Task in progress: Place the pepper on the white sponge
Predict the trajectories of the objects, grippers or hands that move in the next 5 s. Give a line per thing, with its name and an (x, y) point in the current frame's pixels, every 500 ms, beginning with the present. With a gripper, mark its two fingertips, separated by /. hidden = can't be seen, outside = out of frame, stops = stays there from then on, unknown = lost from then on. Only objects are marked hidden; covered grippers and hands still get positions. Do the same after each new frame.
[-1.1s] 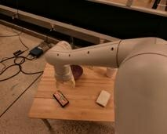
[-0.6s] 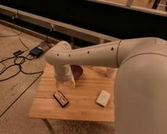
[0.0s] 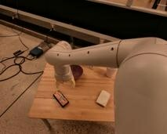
robot's right gripper: (58, 88)/(74, 86) (58, 88)/(74, 86) (58, 88)/(74, 86) (58, 88)/(74, 86) (53, 87)/(69, 83) (47, 84)/(61, 80) (46, 80)/(59, 75) (48, 76)/(60, 72) (50, 75)/(62, 72) (52, 76)/(64, 72) (56, 76)/(62, 74)

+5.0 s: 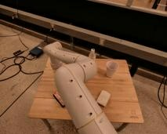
orange pepper: hidden (58, 74) (60, 76) (67, 81) (78, 90) (87, 93) (95, 96) (98, 97) (101, 98) (102, 98) (102, 98)
robot's right gripper: (56, 76)/(62, 74) (56, 73)/(57, 73) (57, 73)/(58, 72) (67, 80)/(68, 80) (80, 87)/(81, 87) (90, 92)/(92, 92) (97, 93)/(98, 93) (100, 94)/(101, 94) (103, 95)/(104, 95) (101, 94)/(108, 97) (96, 92)/(112, 98)

